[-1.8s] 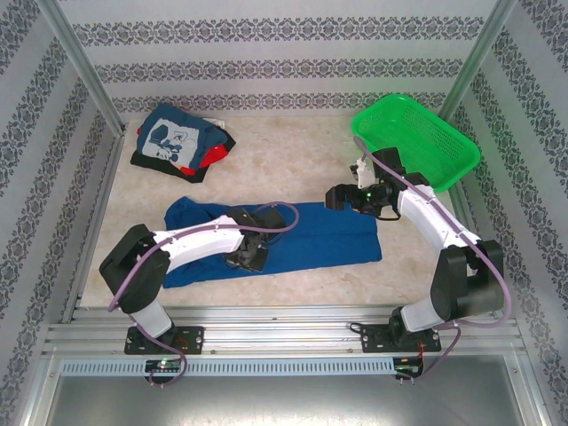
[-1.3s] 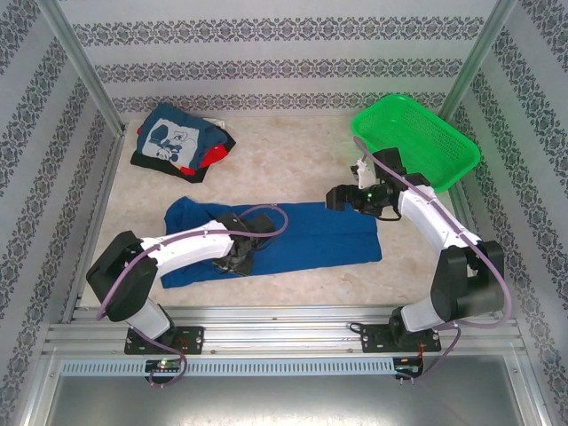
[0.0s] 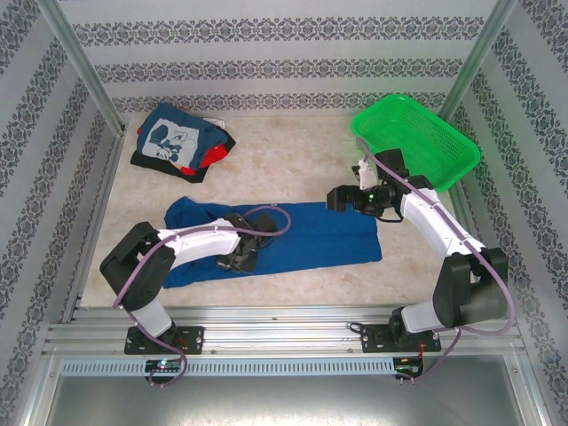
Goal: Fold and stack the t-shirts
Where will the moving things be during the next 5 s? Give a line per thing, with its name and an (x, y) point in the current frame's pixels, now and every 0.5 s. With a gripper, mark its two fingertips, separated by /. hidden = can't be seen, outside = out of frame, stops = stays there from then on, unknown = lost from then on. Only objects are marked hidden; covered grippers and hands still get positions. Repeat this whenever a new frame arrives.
blue t-shirt: (268, 240) (268, 240) (268, 240) (270, 238) (286, 228) (317, 215) (308, 213) (301, 212) (300, 212) (294, 210) (292, 208)
robot's left gripper: (234, 265)/(235, 265) (239, 265)/(240, 265) (234, 260)/(252, 263) (199, 259)/(214, 256) (223, 223)/(235, 222) (263, 172)/(276, 172) (256, 157)/(272, 158) (250, 126)/(272, 126) (265, 162)/(284, 162) (274, 155)/(293, 154) (275, 140)/(298, 133)
robot's right gripper: (329, 204)/(353, 208) (329, 204)/(353, 208) (326, 209)/(352, 211) (314, 227)/(341, 229) (323, 239)/(352, 245) (320, 248)/(349, 257) (297, 253)/(323, 268) (310, 234)/(338, 245) (319, 253)/(348, 258) (303, 260)/(330, 271) (305, 259)/(333, 270)

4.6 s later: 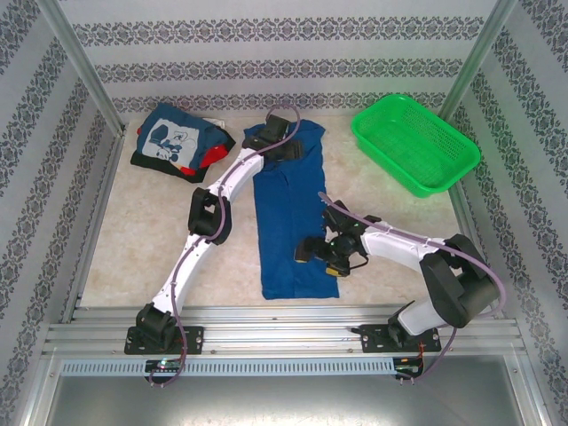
robot's left gripper: (276, 153)/(295, 150) (270, 127)/(295, 119) (239, 235)/(260, 227) (252, 287)/(261, 284) (262, 288)/(270, 285) (269, 289)/(269, 289) (258, 291)/(258, 291) (245, 292)/(255, 289) (245, 299)/(251, 297) (252, 293)/(256, 292) (243, 299)/(254, 295)
robot's right gripper: (299, 261)/(326, 272) (308, 257)/(336, 269) (328, 279)/(352, 290) (325, 284)/(348, 293) (327, 290)/(349, 299) (327, 290)/(346, 298) (328, 292)/(345, 298) (318, 289)/(335, 294) (313, 286)/(329, 291) stops

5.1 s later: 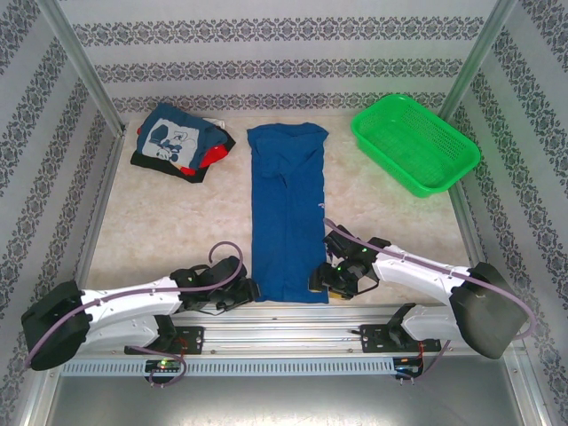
blue t-shirt: (288, 212) (288, 212) (288, 212) (288, 211) (288, 199) (288, 186) (288, 180) stops
robot's left gripper: (244, 299)/(256, 294) (248, 295)/(258, 291) (257, 293)/(258, 293) (261, 286)/(261, 286) (255, 254)/(256, 254) (254, 215)/(254, 214) (256, 193)/(256, 193) (256, 190)/(256, 190) (258, 186)/(259, 185) (258, 184)/(259, 184) (256, 168)/(265, 160)
robot's right gripper: (313, 290)/(330, 295) (313, 291)/(330, 297) (315, 295)/(329, 299) (318, 292)/(318, 292) (317, 255)/(317, 256) (320, 212)/(321, 212) (319, 195)/(319, 196) (318, 191)/(318, 191) (318, 187)/(319, 187) (315, 184)/(316, 184) (313, 164)/(324, 171)

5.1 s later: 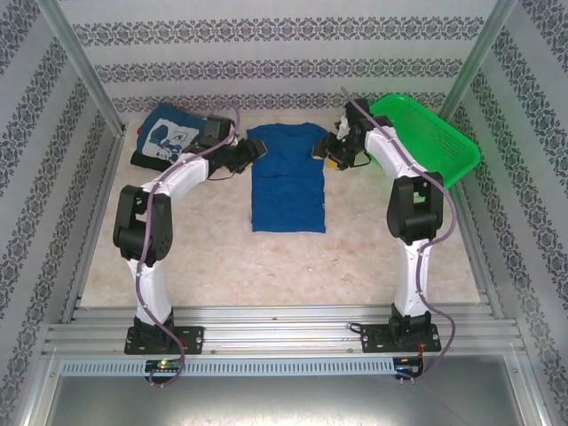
blue t-shirt: (288, 177) (288, 177) (288, 177) (288, 177) (288, 176) (288, 182) (293, 207) (296, 211) (298, 204) stops
robot's left gripper: (253, 161)/(264, 152) (235, 190)/(253, 182) (244, 238)/(260, 228) (254, 230)/(267, 220) (260, 227)/(263, 225) (262, 219)/(262, 219) (252, 252)/(253, 252) (264, 226)/(264, 226) (267, 196)/(267, 196) (265, 185)/(266, 185) (266, 183)/(266, 183)
robot's right gripper: (315, 157)/(327, 164) (320, 192)/(337, 200) (315, 233)/(331, 241) (311, 226)/(326, 234) (313, 223)/(320, 227) (317, 223)/(318, 223) (322, 259)/(323, 259) (329, 244)/(330, 245) (334, 202)/(335, 202) (331, 185)/(332, 185) (329, 182)/(330, 182)

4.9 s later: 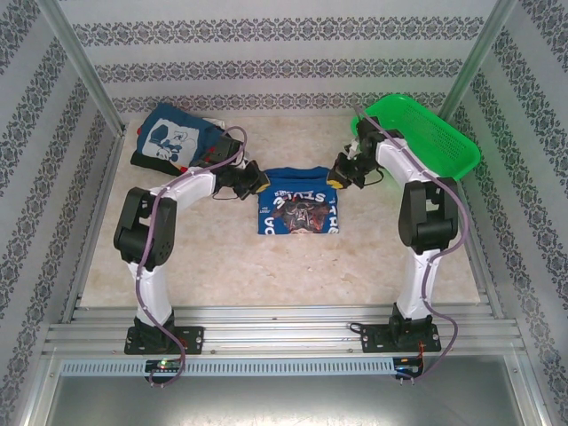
blue t-shirt: (298, 201) (298, 200) (298, 199) (297, 198) (298, 197) (298, 197) (298, 197) (302, 196) (298, 186) (271, 172) (255, 162)
robot's left gripper: (267, 184)/(267, 184) (259, 176)/(268, 166) (243, 156)/(260, 142) (251, 194)/(267, 182) (250, 197)/(269, 185) (254, 209)/(274, 198) (258, 208)/(276, 201) (273, 201)/(280, 200) (276, 176)/(277, 176) (247, 151)/(248, 152) (235, 135)/(236, 136)
robot's right gripper: (330, 183)/(330, 184) (331, 171)/(340, 178) (337, 145)/(348, 156) (309, 171)/(313, 175) (314, 161)/(319, 166) (317, 141)/(327, 149) (322, 165)/(332, 173) (328, 182)/(337, 191) (329, 191)/(338, 200) (329, 194)/(338, 203) (316, 189)/(329, 201)

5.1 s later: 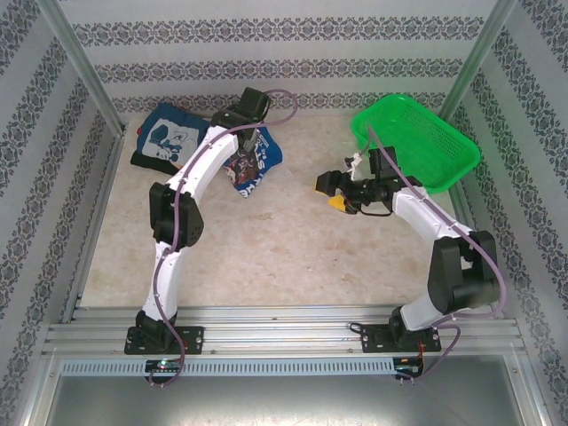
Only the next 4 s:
blue t-shirt: (250, 159) (240, 144) (223, 136) (204, 130) (188, 130) (175, 135) stops
robot's left gripper: (235, 132)/(236, 133) (228, 119)/(229, 119) (220, 109)/(221, 110) (195, 103)/(196, 104) (157, 110)/(158, 111) (133, 132)/(154, 134) (82, 88)/(116, 80) (144, 219)/(175, 212) (161, 213)/(190, 210)
robot's right gripper: (313, 189)/(328, 202) (310, 184)/(325, 195) (310, 187)/(326, 198) (310, 187)/(325, 198) (300, 194)/(317, 205) (288, 195)/(307, 205) (299, 175)/(323, 181) (377, 226)/(408, 232) (374, 199)/(404, 202)

